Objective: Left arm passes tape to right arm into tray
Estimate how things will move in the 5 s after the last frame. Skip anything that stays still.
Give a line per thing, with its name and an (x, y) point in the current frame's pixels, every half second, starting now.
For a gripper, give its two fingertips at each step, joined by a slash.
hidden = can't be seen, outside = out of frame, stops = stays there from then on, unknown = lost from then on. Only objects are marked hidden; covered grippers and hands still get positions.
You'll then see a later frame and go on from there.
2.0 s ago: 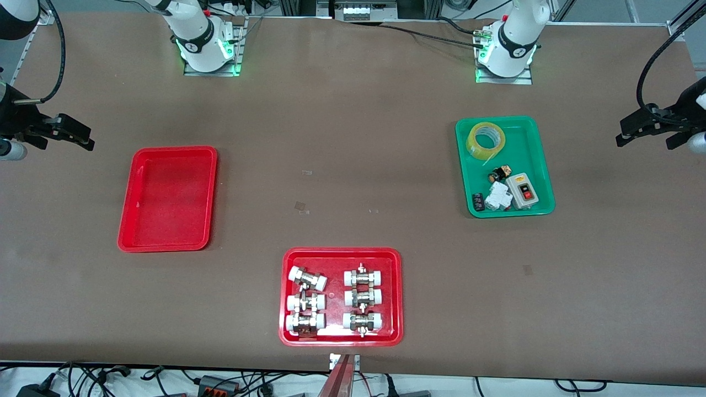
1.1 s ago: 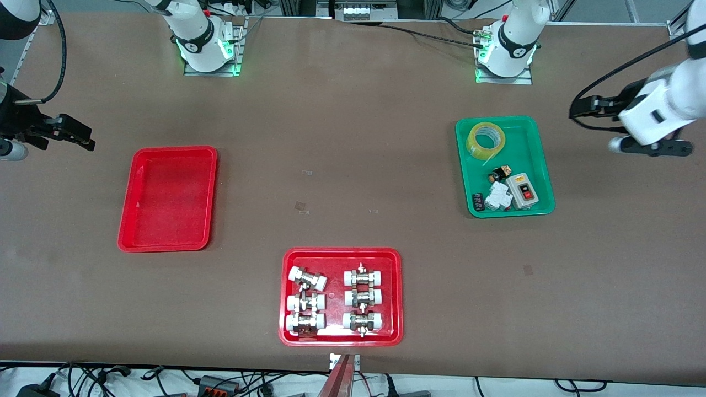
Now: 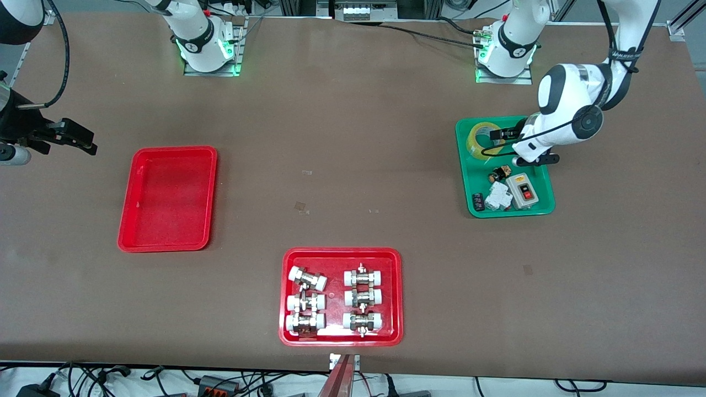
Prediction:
yellow tape roll: (485, 140) (485, 140) (486, 142) (488, 145) (458, 145) (398, 144) (337, 143) (323, 143) stops
robot's left gripper: (493, 137)/(519, 134) (490, 137)/(509, 135) (496, 137)/(502, 137) (506, 144)/(513, 143) (468, 130)/(475, 131) (380, 104)/(387, 105) (344, 130)/(350, 127) (334, 134)/(340, 130) stops
robot's right gripper: (50, 151)/(93, 152) (51, 149)/(94, 150) (52, 148)/(95, 149) (87, 140)/(127, 139) (139, 141)/(171, 135) (215, 148)/(236, 136) (263, 132)/(288, 113) (289, 125)/(318, 110) (292, 136)/(319, 126) (290, 144)/(316, 135) (290, 147)/(316, 137)

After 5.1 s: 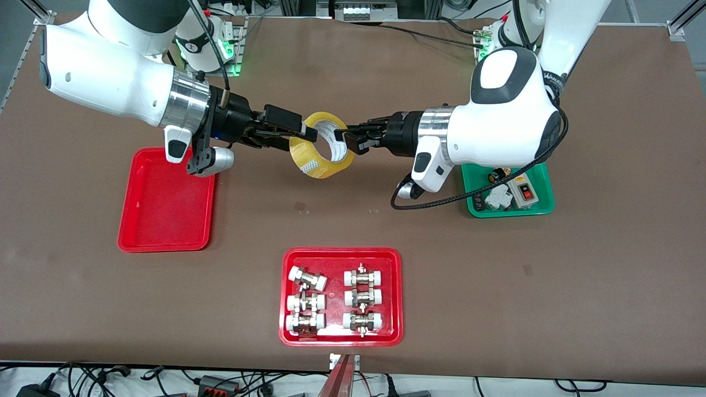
yellow tape roll: (322, 144) (322, 144) (322, 144) (312, 157) (263, 191) (192, 213) (165, 204) (169, 197) (175, 194) (173, 196) (169, 203)
robot's left gripper: (335, 135)/(341, 131) (335, 135)/(342, 131) (336, 135)/(342, 132) (374, 149)/(396, 136) (470, 134)/(504, 134) (521, 145)/(559, 150) (526, 128)/(568, 134) (588, 139)/(632, 142) (606, 133)/(655, 134) (616, 141)/(665, 139) (608, 142)/(654, 140)
robot's right gripper: (291, 147)/(316, 138) (300, 146)/(316, 140) (301, 146)/(316, 140) (299, 150)/(314, 145) (242, 195)/(253, 196) (171, 208)/(175, 214) (149, 200)/(153, 201) (156, 194)/(159, 195) (163, 190)/(166, 191) (157, 190)/(165, 189) (132, 197)/(149, 192)

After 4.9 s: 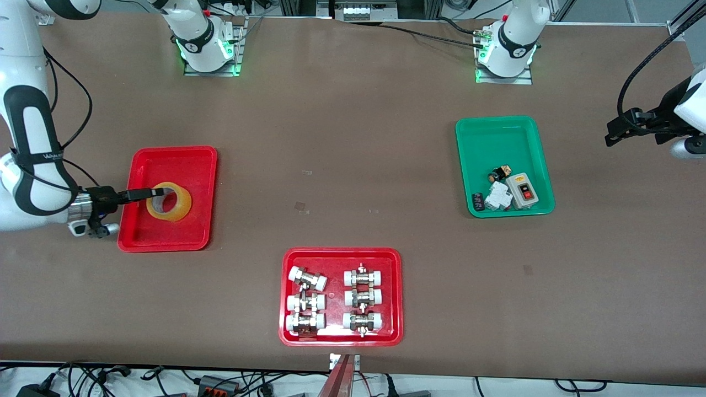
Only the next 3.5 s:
robot's right gripper: (147, 195)/(162, 192) (80, 196)/(108, 191) (63, 181)/(104, 180) (42, 175)/(84, 178) (33, 181)/(77, 184) (44, 160)/(87, 162) (47, 156)/(89, 157) (47, 152)/(90, 153)

